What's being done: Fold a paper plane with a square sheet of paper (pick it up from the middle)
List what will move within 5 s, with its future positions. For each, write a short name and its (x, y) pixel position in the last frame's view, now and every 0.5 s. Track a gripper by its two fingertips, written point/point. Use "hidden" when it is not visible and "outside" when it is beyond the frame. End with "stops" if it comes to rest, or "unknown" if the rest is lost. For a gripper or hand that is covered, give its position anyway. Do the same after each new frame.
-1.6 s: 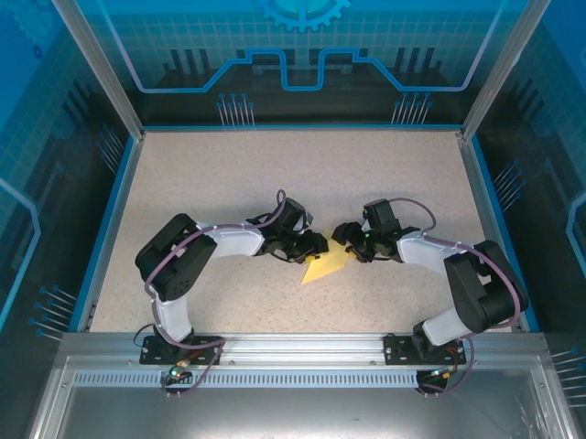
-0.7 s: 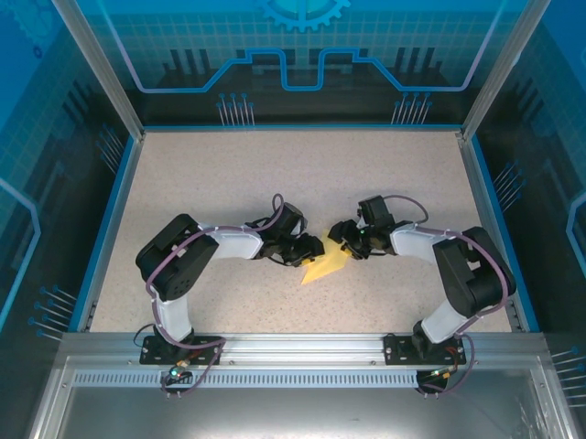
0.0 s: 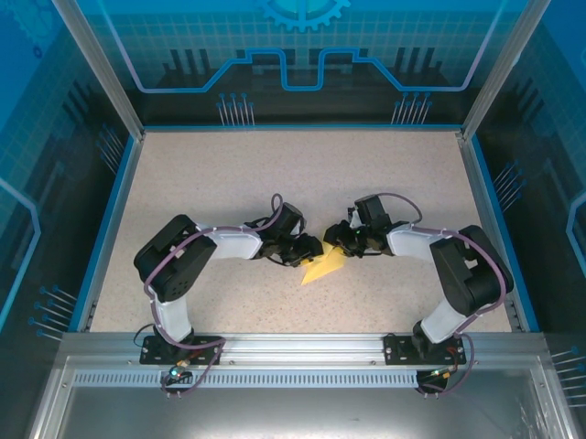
yellow folded paper: (325, 258) (324, 239) (322, 222) (318, 217) (316, 221) (279, 224) (269, 238) (277, 248) (277, 248) (286, 249) (303, 250)
robot's left gripper: (311, 260)/(321, 255) (294, 248)/(310, 238) (298, 243)/(313, 228) (308, 236)/(317, 222) (311, 226)/(312, 225) (279, 224)/(280, 224) (259, 238)/(266, 239) (274, 231)/(301, 225) (221, 244)/(246, 226) (218, 246)/(243, 227) (227, 246)/(251, 227)
robot's right gripper: (324, 241)/(331, 246) (325, 244)/(326, 244) (324, 211)/(324, 212) (321, 206)/(321, 207) (320, 210)/(321, 213) (335, 211)/(353, 221) (346, 224)/(367, 234) (329, 236)/(351, 242) (261, 254)/(277, 253) (272, 264)/(287, 260) (301, 265)/(316, 260)

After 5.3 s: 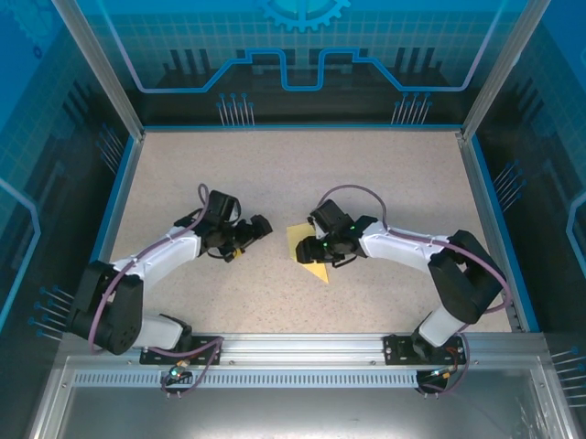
robot's left gripper: (244, 250)/(268, 233) (270, 258)/(288, 246) (288, 260)/(299, 253) (291, 259)/(300, 253) (295, 258)/(303, 253) (303, 251)/(305, 250) (305, 252)/(305, 252) (305, 254)/(306, 253) (304, 255)/(304, 254) (302, 253)/(304, 252) (279, 239)/(292, 229)
robot's right gripper: (301, 257)/(316, 256) (308, 254)/(321, 256) (313, 253)/(323, 257) (314, 252)/(323, 256) (314, 252)/(323, 256) (314, 252)/(325, 256) (315, 257)/(330, 251) (306, 273)/(318, 261) (308, 264)/(314, 258) (311, 262)/(313, 260) (311, 263)/(313, 262)

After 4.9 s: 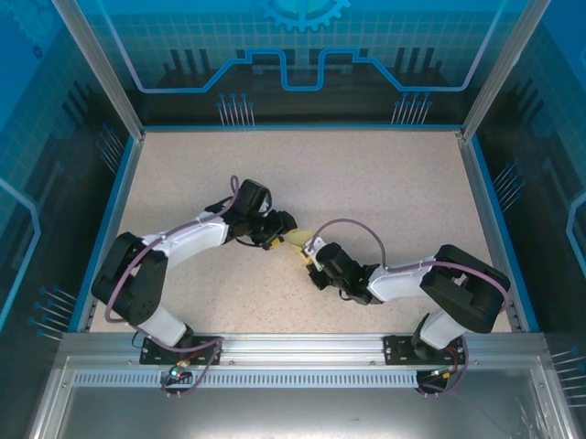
robot's left gripper: (283, 240)/(295, 231) (286, 258)/(292, 253) (300, 257)/(303, 255) (304, 255)/(306, 254) (304, 256)/(305, 255) (304, 256)/(305, 255) (302, 257)/(304, 256) (300, 259)/(301, 258) (300, 259)/(301, 258) (301, 254)/(302, 253) (302, 260)/(304, 259)
robot's right gripper: (311, 263)/(313, 261) (309, 264)/(311, 263) (309, 266)/(311, 265) (307, 266)/(310, 265) (310, 269)/(314, 268) (312, 272)/(313, 272) (311, 271)/(315, 271) (311, 270)/(316, 269) (316, 272)/(317, 272) (316, 276)/(317, 276) (314, 276)/(317, 276)

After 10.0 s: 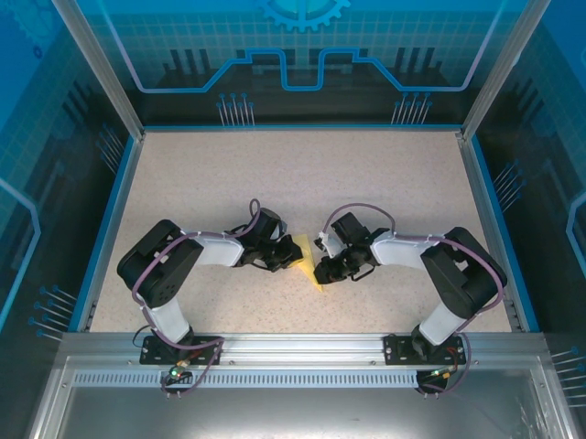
robot's right gripper: (316, 281)/(318, 280) (316, 278)/(321, 277) (309, 278)/(310, 277) (305, 276)/(306, 276) (306, 278)/(307, 278) (306, 279)/(307, 278) (306, 268)/(306, 268) (306, 269)/(306, 269) (309, 275)/(309, 275) (315, 285)/(315, 285) (319, 295)/(319, 295)

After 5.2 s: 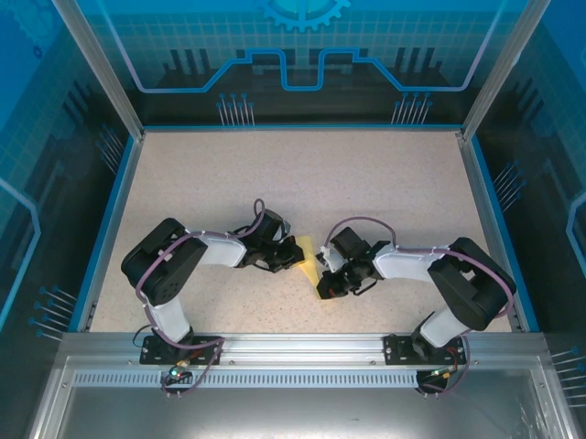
robot's left gripper: (302, 260)/(303, 260) (302, 260)/(303, 260) (302, 260)/(302, 260) (302, 260)/(302, 260) (302, 260)/(302, 260) (301, 260)/(303, 259) (300, 252)/(302, 252) (296, 251)/(299, 250) (291, 244)/(294, 243) (275, 229)/(279, 228) (297, 245)/(297, 245)
robot's right gripper: (320, 297)/(320, 297) (316, 276)/(316, 276) (313, 279)/(313, 279) (325, 298)/(325, 298) (308, 271)/(308, 271) stops

